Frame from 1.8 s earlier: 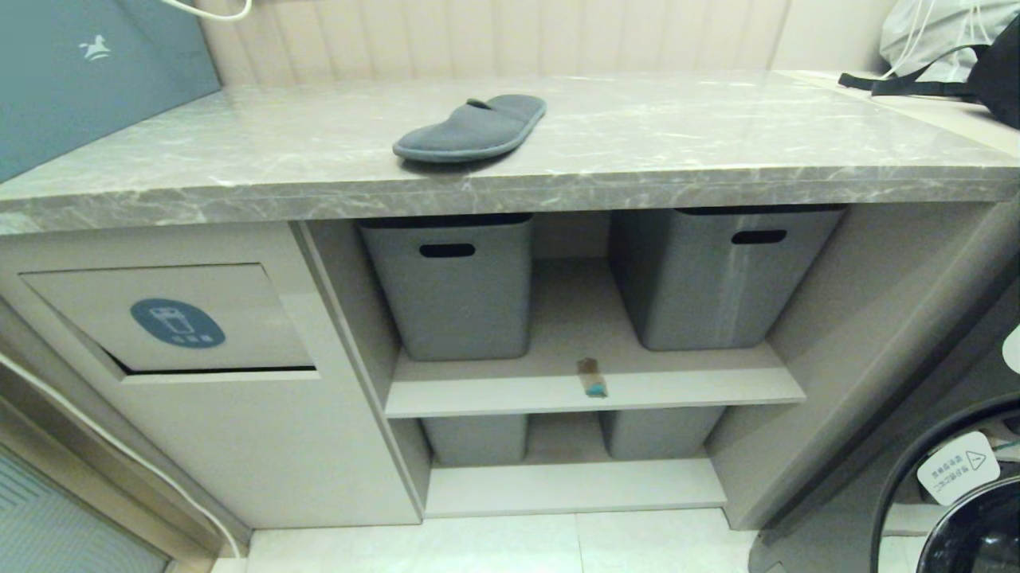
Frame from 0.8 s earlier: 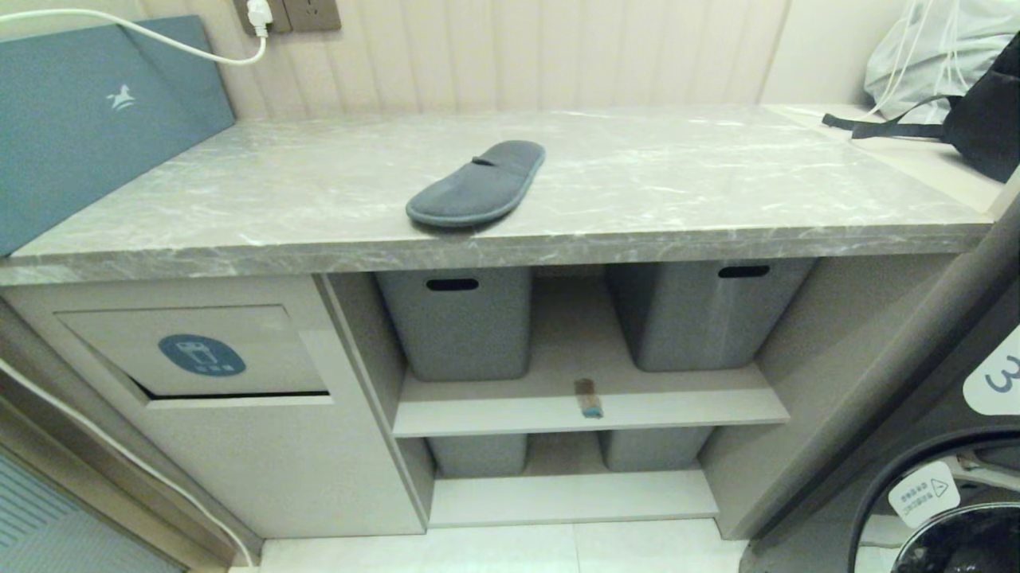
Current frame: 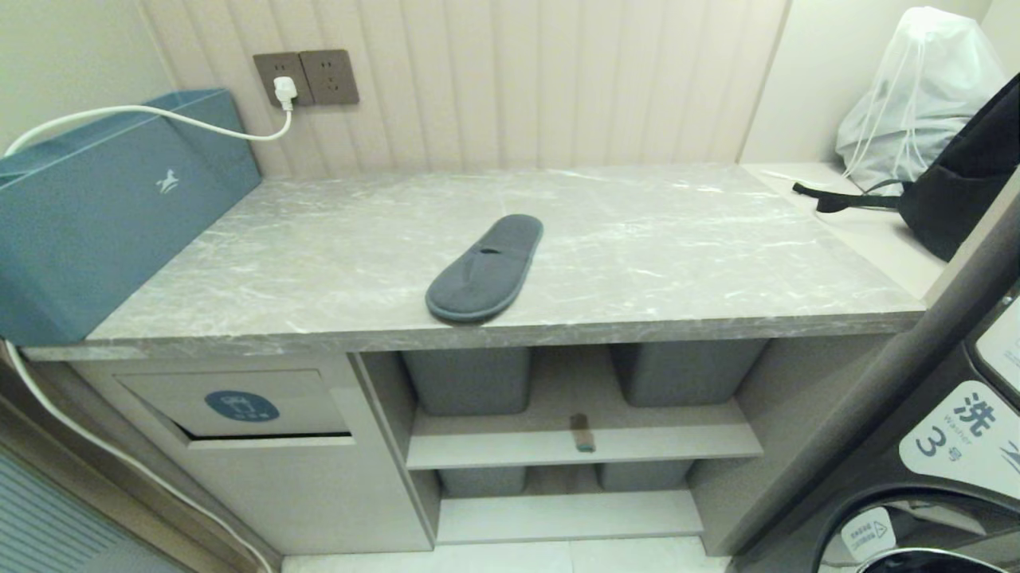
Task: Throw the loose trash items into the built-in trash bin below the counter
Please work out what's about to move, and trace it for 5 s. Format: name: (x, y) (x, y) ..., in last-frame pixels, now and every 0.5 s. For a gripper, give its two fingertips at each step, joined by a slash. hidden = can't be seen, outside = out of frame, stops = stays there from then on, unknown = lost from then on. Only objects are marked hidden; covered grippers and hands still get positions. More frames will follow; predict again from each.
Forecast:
gray slipper: (486, 272) (489, 299) stops
trash bin flap with blue label: (239, 404) (253, 423) stops
robot's left gripper: outside outside outside (427, 234)/(429, 216) (450, 327)/(463, 268) (438, 369)/(458, 295) (452, 351)/(466, 274) (455, 363)/(471, 287) (463, 355)/(477, 279) (468, 348)/(480, 273) (473, 347)/(484, 274)

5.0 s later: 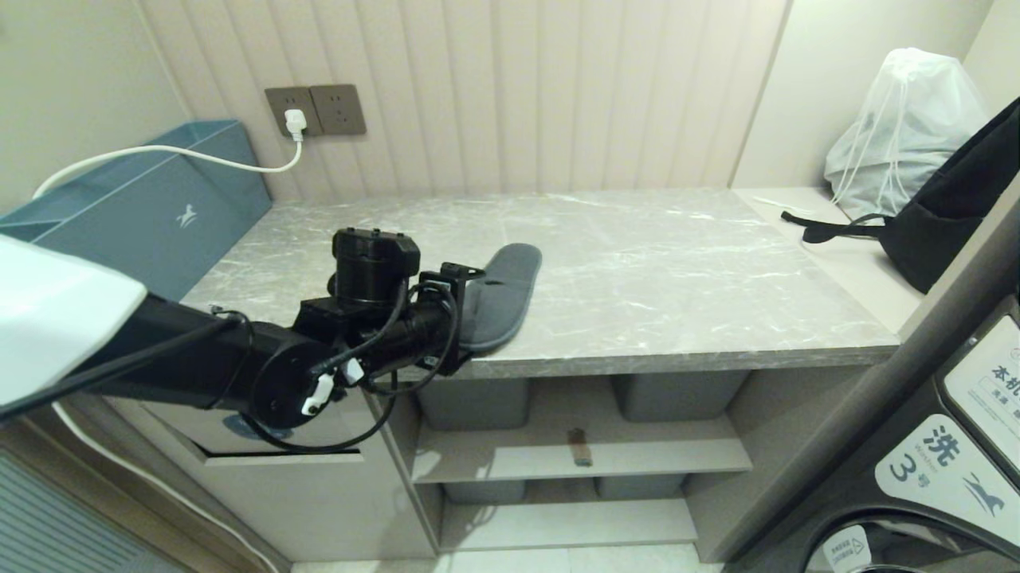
gray slipper: (489, 301) (491, 296) (495, 279) (422, 236) (151, 290) (148, 415) (156, 496) (176, 480) (183, 424) (197, 394) (220, 381)
brown and teal wrapper: (580, 447) (580, 447) (580, 447) (580, 447) (580, 447) (582, 437) (585, 424) (587, 403) (588, 395) stops
trash bin flap with blue label: (255, 425) (255, 425) (255, 425) (255, 425) (255, 425) (244, 411) (228, 391) (203, 360) (195, 341) (197, 333) (200, 326)
robot's left gripper: (473, 347)/(484, 274) (477, 340)/(486, 291) (483, 308)/(484, 303) (401, 256)/(404, 252) (106, 348)/(111, 345) (65, 525)/(73, 524) outside (131, 538)/(133, 532) (150, 438)/(150, 433) (179, 412)/(178, 407) (213, 390)/(212, 386)

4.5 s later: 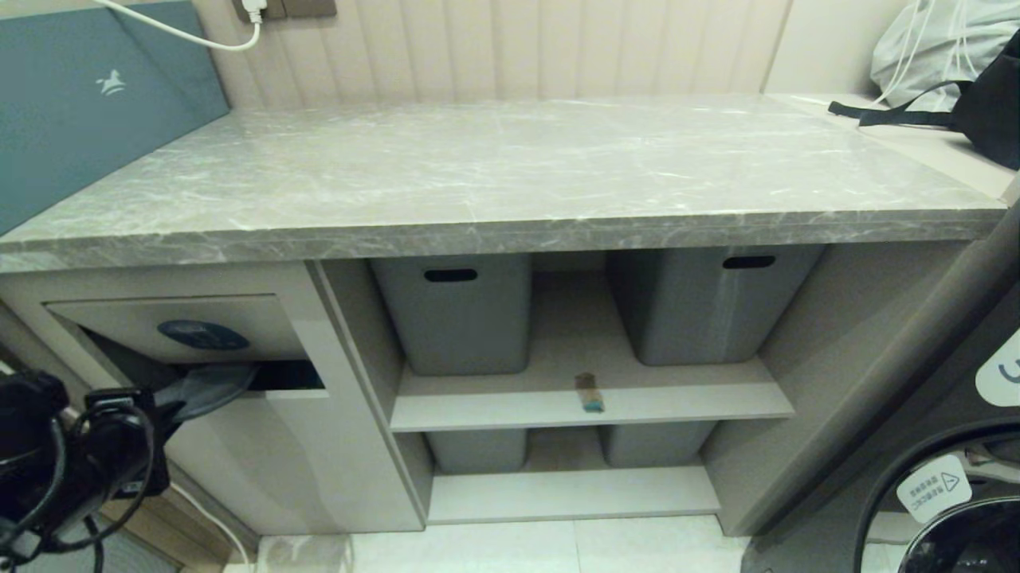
gray slipper: (199, 393) (222, 380) (239, 371) (250, 375) (249, 369) (249, 364) (249, 364) (252, 366) (248, 364) (241, 361) (233, 357)
trash bin flap with blue label: (198, 333) (201, 325) (201, 326) (195, 335) (204, 315) (207, 307) stops
robot's left gripper: (182, 410)/(182, 405) (214, 389)/(214, 385) (235, 381)/(234, 377) (247, 378)/(239, 344) (247, 365)/(234, 318) (244, 352)/(224, 301) (241, 350)/(222, 297) (246, 345)/(230, 293) (219, 362)/(211, 310) (202, 341)/(190, 289) (165, 346)/(152, 294)

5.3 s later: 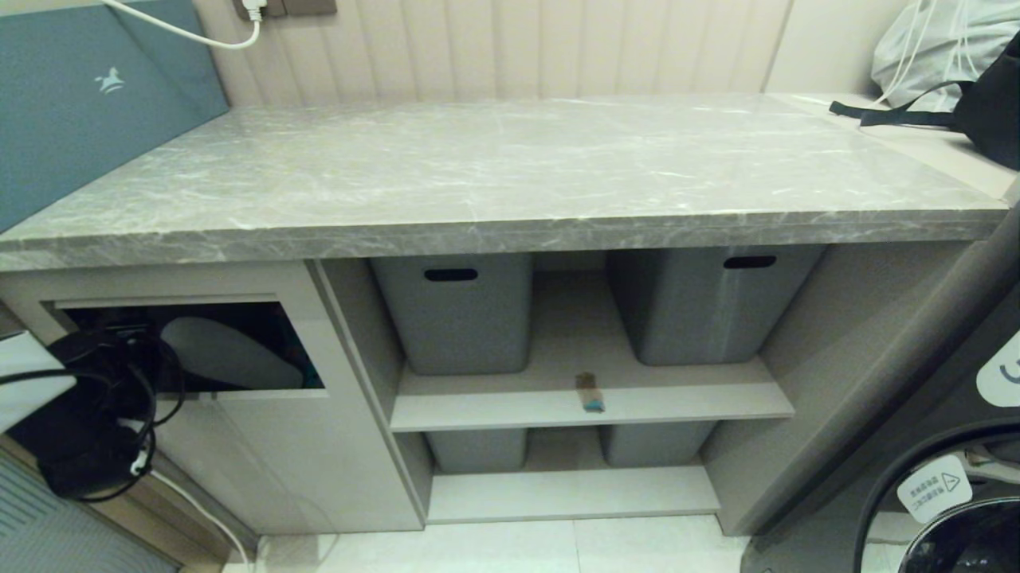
gray slipper: (228, 355) (234, 355) (237, 353) (232, 359) (229, 371) (228, 371) (228, 371) (228, 371) (233, 371) (236, 380) (229, 379)
trash bin flap with blue label: (207, 306) (207, 306) (207, 306) (204, 313) (201, 325) (201, 325) (201, 325) (201, 325) (201, 326) (195, 335) (194, 336)
robot's left gripper: (162, 344)/(149, 292) (171, 337)/(159, 287) (180, 349)/(168, 298) (176, 367)/(163, 309) (151, 385)/(135, 322) (129, 418)/(106, 353) (139, 403)/(123, 359) (146, 365)/(146, 363) (162, 368)/(162, 366) (167, 371)/(166, 369) (171, 365)/(170, 363)

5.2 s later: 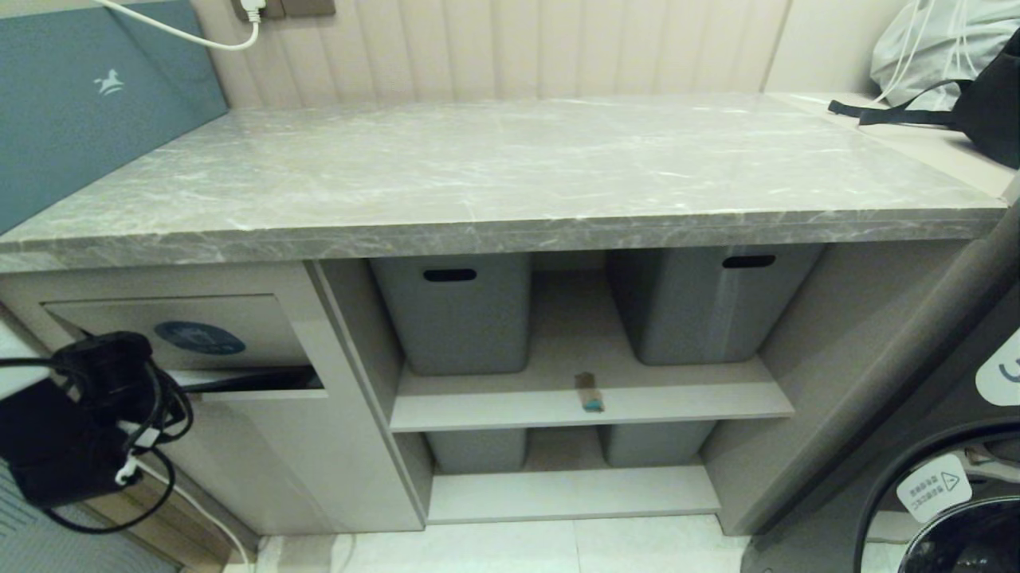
brown and teal wrapper: (588, 393) (588, 393) (588, 393) (588, 393) (588, 393) (588, 393) (588, 393) (588, 393) (588, 392) (591, 381) (593, 370)
trash bin flap with blue label: (194, 336) (194, 336) (194, 336) (194, 337) (194, 337) (193, 339) (192, 342) (191, 342) (189, 340) (176, 324) (163, 307)
robot's left gripper: (152, 374)/(151, 372) (133, 379)/(132, 378) (149, 388)/(148, 387) (165, 382)/(164, 381) (190, 375)/(189, 373) (175, 387)/(174, 385) (134, 397)/(133, 395) (132, 412)/(132, 409) (214, 511)/(215, 511) (359, 504)/(361, 506) (562, 413)/(566, 415)

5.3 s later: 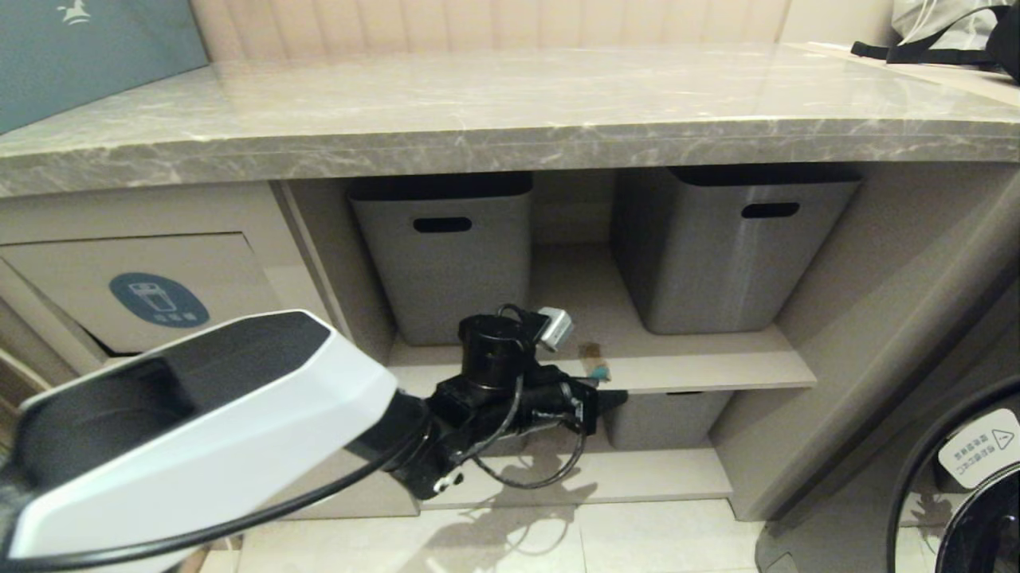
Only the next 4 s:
brown and teal wrapper: (594, 363) (594, 363) (594, 363) (594, 364) (572, 386) (502, 432) (255, 436) (125, 358) (160, 336)
robot's left gripper: (600, 380)/(628, 393) (587, 355)/(630, 373) (589, 348)/(632, 370) (608, 364)/(610, 365) (604, 376)/(605, 377) (516, 431)/(518, 431) (231, 415)/(232, 412) (86, 345)/(85, 343) (133, 320)/(132, 318)

